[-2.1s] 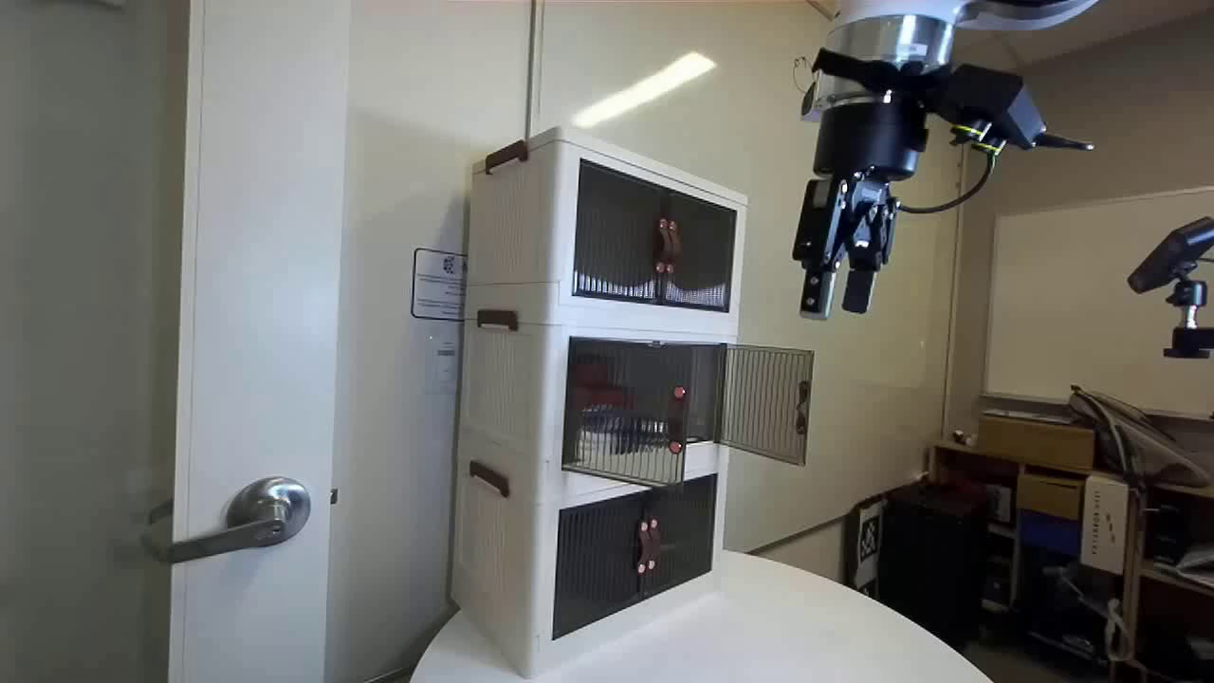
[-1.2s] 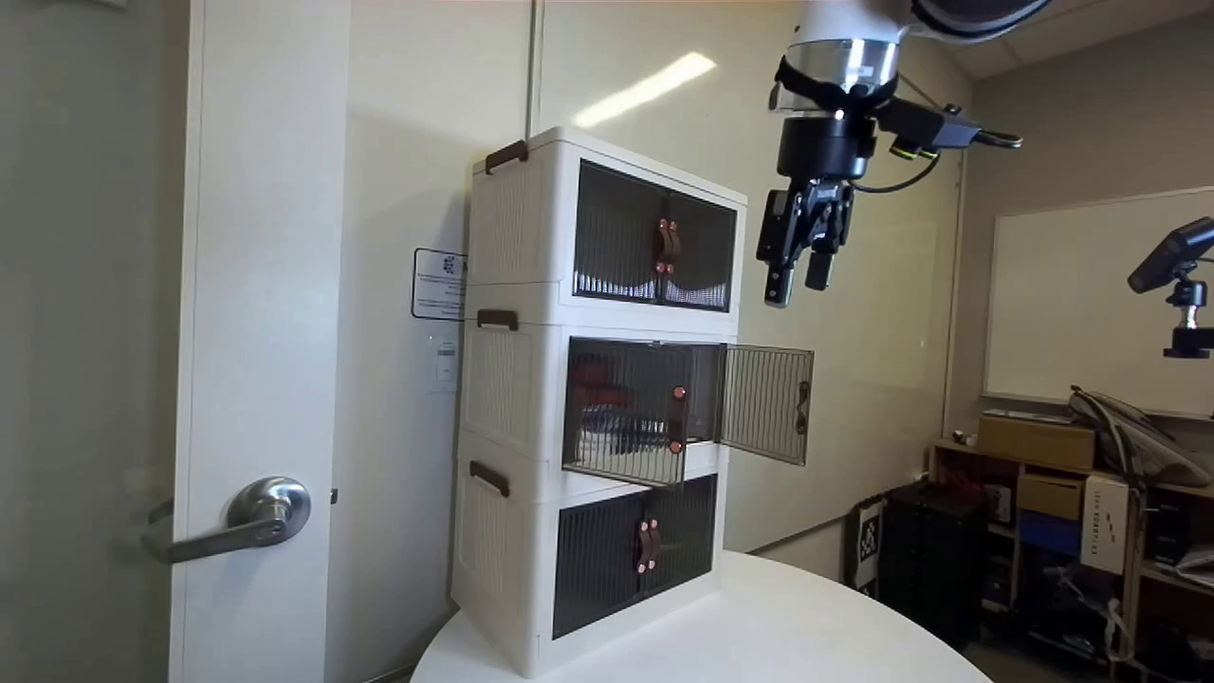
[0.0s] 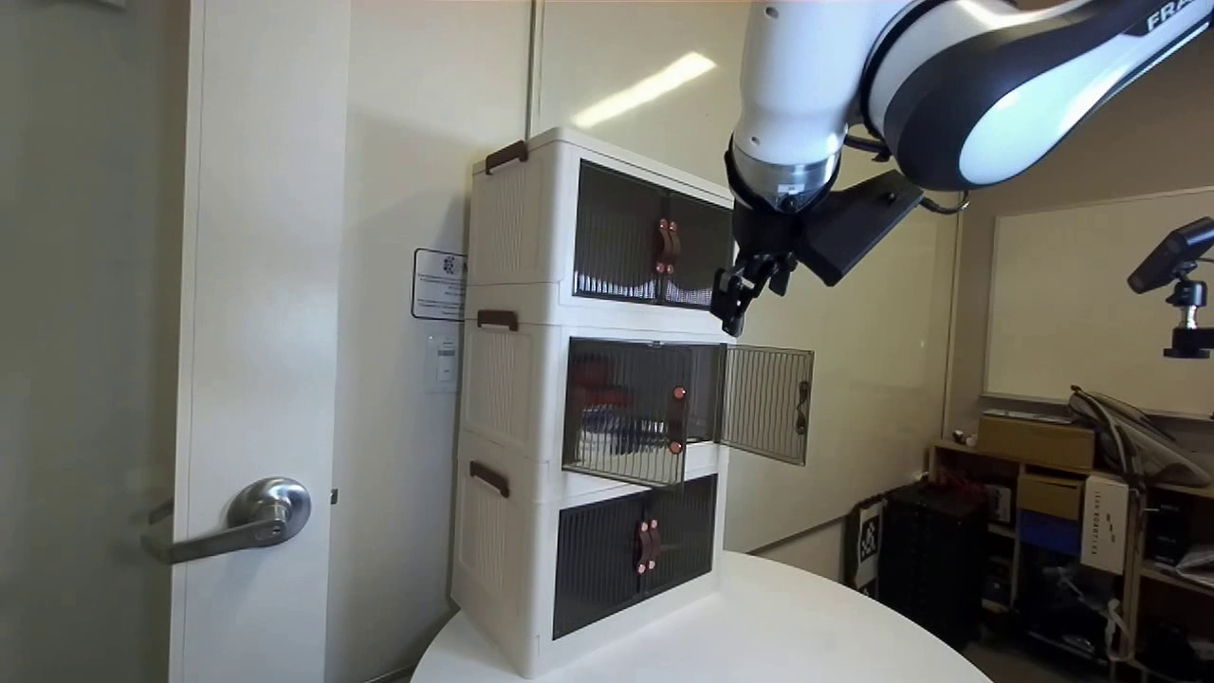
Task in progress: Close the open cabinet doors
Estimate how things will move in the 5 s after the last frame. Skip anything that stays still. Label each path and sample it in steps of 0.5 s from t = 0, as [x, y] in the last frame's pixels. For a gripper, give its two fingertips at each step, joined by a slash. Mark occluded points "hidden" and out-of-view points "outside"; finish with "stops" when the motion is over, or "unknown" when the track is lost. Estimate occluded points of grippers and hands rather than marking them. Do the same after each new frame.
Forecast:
gripper: [772, 290]/[730, 328] [744, 335]/[728, 351] [706, 358]/[705, 359] [679, 362]/[678, 363] [668, 351]/[668, 352] [683, 349]/[682, 350] [686, 351]/[685, 351] [683, 367]/[683, 368] [665, 362]/[664, 362] [631, 368]/[630, 368] [621, 369]/[620, 369]

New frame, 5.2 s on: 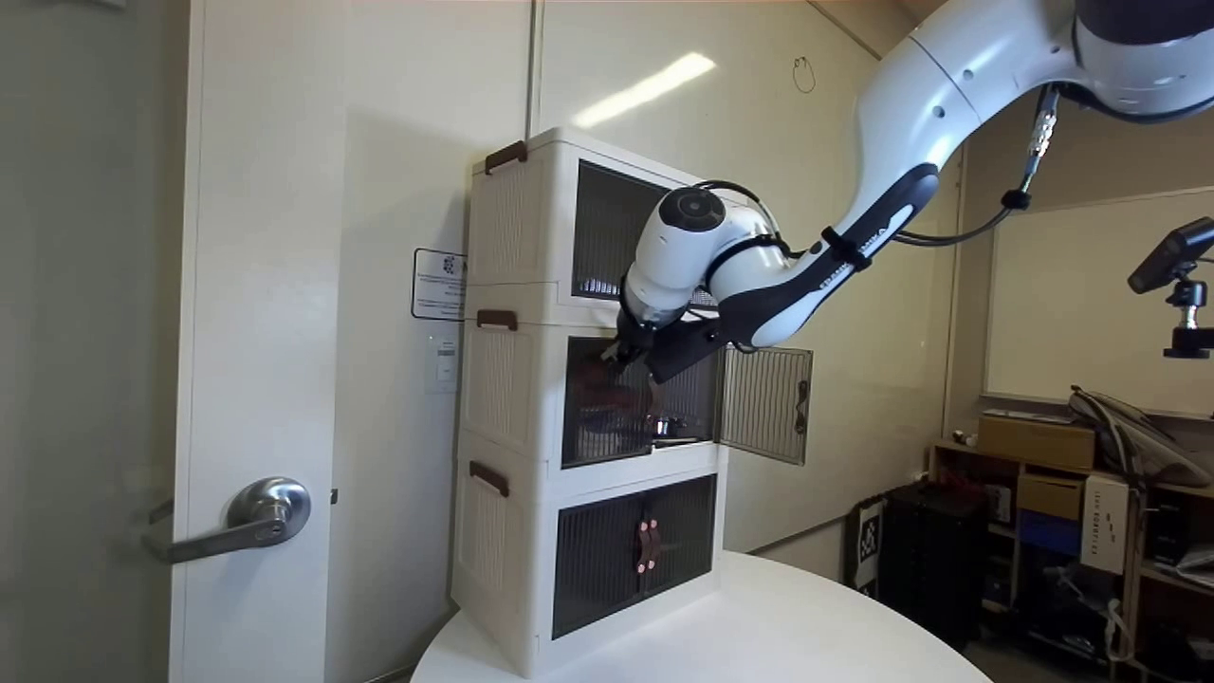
gripper: [621, 369]/[620, 369] [609, 359]/[609, 359] [634, 363]/[633, 363] [690, 315]/[690, 315] [785, 269]/[785, 269] [850, 276]/[849, 277] [884, 280]/[884, 280] [863, 305]/[863, 305] [838, 340]/[837, 340] [842, 346]/[842, 346] [887, 352]/[886, 352]

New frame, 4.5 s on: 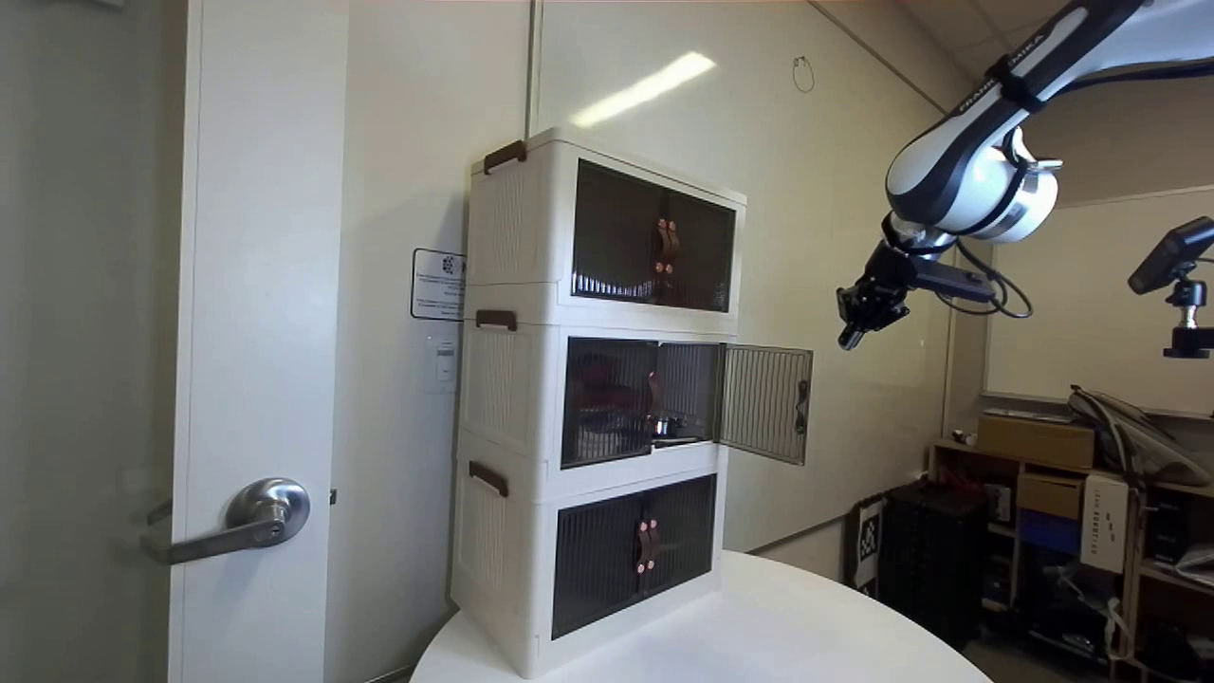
ribbed translucent cabinet door: [766, 402] [766, 402] [766, 402] [766, 402] [766, 402] [756, 403] [743, 404] [726, 404] [722, 402] [713, 402] [689, 397]
gripper: [846, 347]/[845, 347] [889, 352]/[888, 352] [894, 349]/[894, 349] [886, 347]/[885, 347] [848, 354]/[848, 354] [826, 371]/[825, 371] [788, 377]/[787, 377] [745, 378]/[744, 378] [735, 361]/[734, 361] [716, 366]/[715, 367] [654, 363]/[653, 364]

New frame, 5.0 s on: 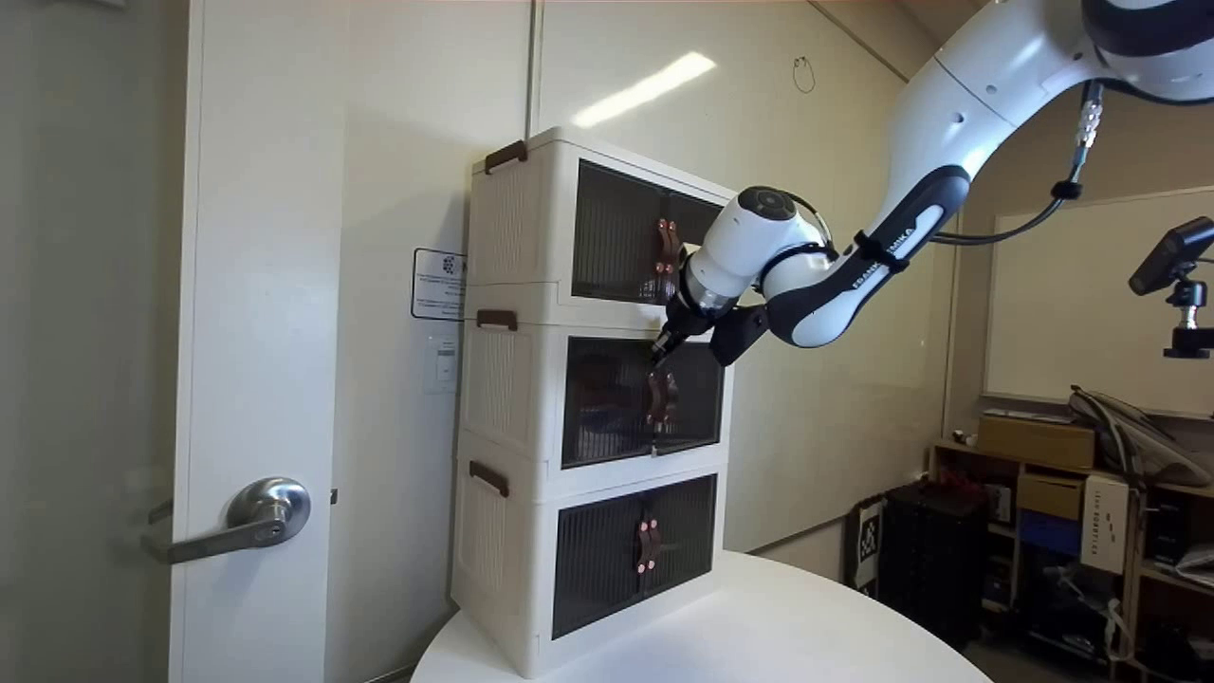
gripper: [654, 363]/[653, 364] [643, 360]/[642, 360] [643, 360]/[643, 360] [637, 361]/[636, 361] [671, 360]/[671, 361] [712, 346]/[711, 346] [714, 359]/[713, 360] [691, 364]/[690, 365] [663, 363]/[663, 363] [663, 366]/[662, 366] [655, 352]/[654, 353]

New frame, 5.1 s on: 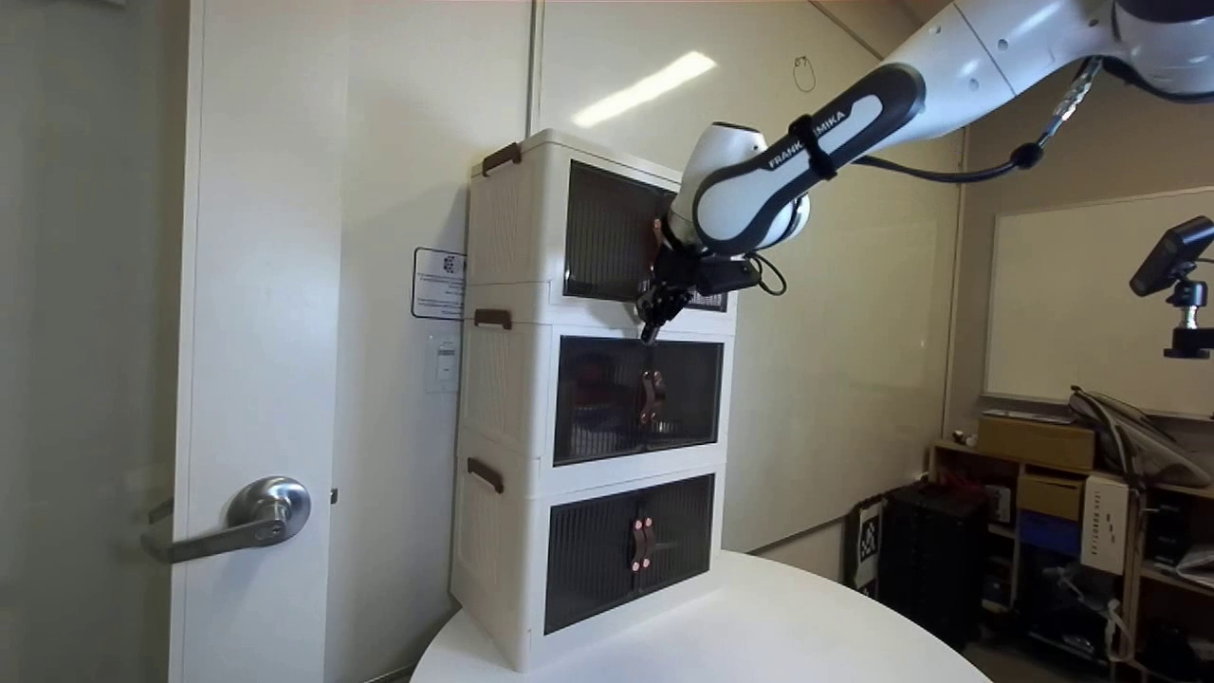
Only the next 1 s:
gripper: [646, 340]/[646, 340] [650, 306]/[649, 306] [735, 323]/[712, 320]

